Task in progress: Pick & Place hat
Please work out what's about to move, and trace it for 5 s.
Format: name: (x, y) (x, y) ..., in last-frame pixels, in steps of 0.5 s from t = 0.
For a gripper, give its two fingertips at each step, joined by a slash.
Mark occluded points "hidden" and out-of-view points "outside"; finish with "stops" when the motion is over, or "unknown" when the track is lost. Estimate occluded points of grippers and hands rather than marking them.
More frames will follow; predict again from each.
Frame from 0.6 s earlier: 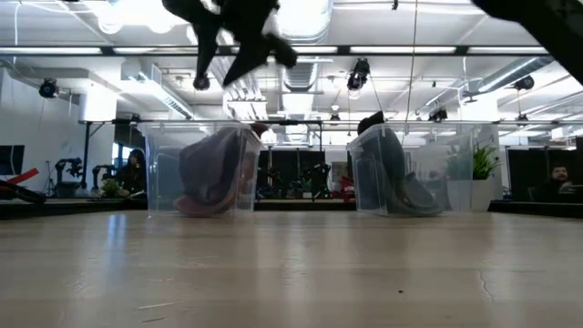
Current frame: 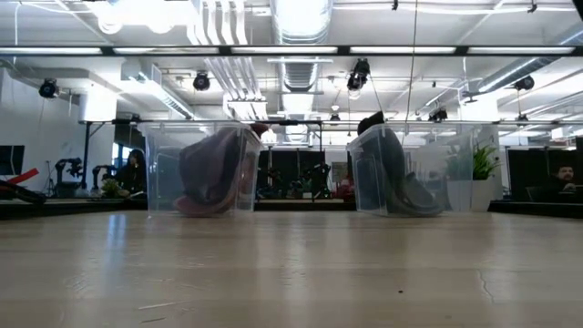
robot's left gripper: outside outside (125, 12)/outside outside (176, 21)/outside (158, 75)/(149, 52) (147, 127)/(145, 104) (148, 127)/(145, 104) (147, 97)/(140, 72) (148, 97)/(141, 71) (141, 89)/(130, 62)
robot's right gripper: outside outside (338, 28)/(344, 39) (386, 13)/(388, 25) outside/(400, 9) (425, 57)/(422, 68) (436, 64)/(432, 74) (437, 88)/(435, 98) (456, 41)/(452, 51) outside/(472, 10) (472, 8)/(466, 19)

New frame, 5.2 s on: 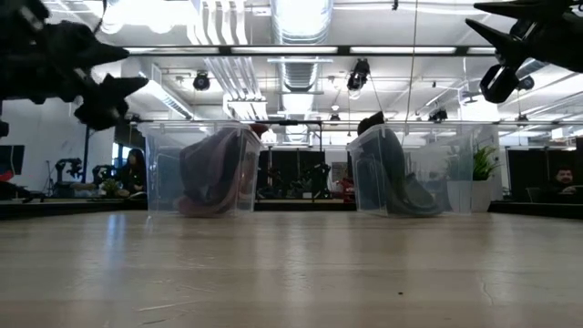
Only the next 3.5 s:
robot's left gripper: (141, 87)/(127, 62) (140, 83)/(121, 74) (140, 80)/(122, 66) stops
robot's right gripper: (473, 8)/(466, 19) (472, 11)/(465, 22) (472, 11)/(465, 22) (471, 15)/(464, 25) (470, 69)/(463, 74) (469, 77)/(463, 82) stops

